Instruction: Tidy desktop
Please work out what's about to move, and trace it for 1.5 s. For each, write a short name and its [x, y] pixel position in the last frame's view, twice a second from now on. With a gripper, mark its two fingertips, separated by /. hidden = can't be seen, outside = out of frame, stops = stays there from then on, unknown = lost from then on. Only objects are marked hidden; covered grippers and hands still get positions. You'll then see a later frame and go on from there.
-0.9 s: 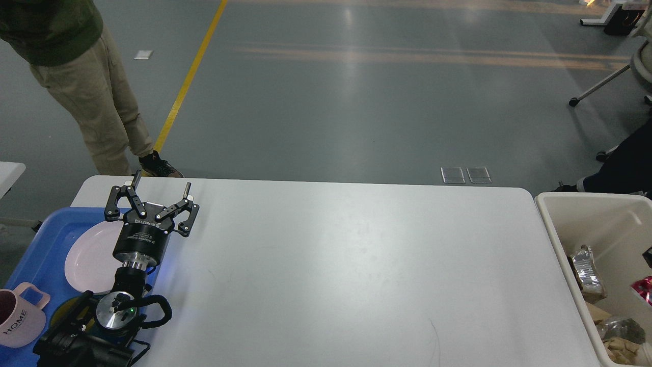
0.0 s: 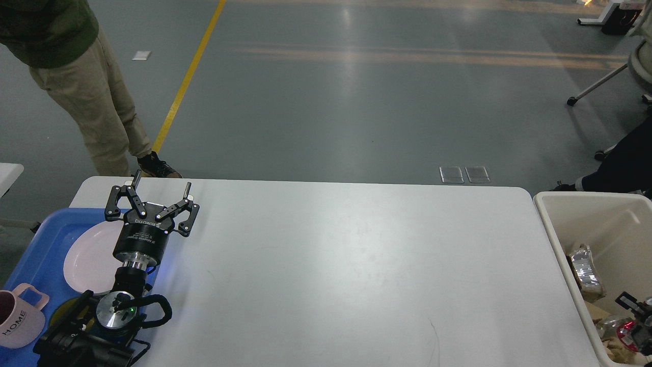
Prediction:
robot's right gripper: [632, 297]/outside [644, 251]/outside [614, 180]/[580, 210] [552, 164]/[510, 185]

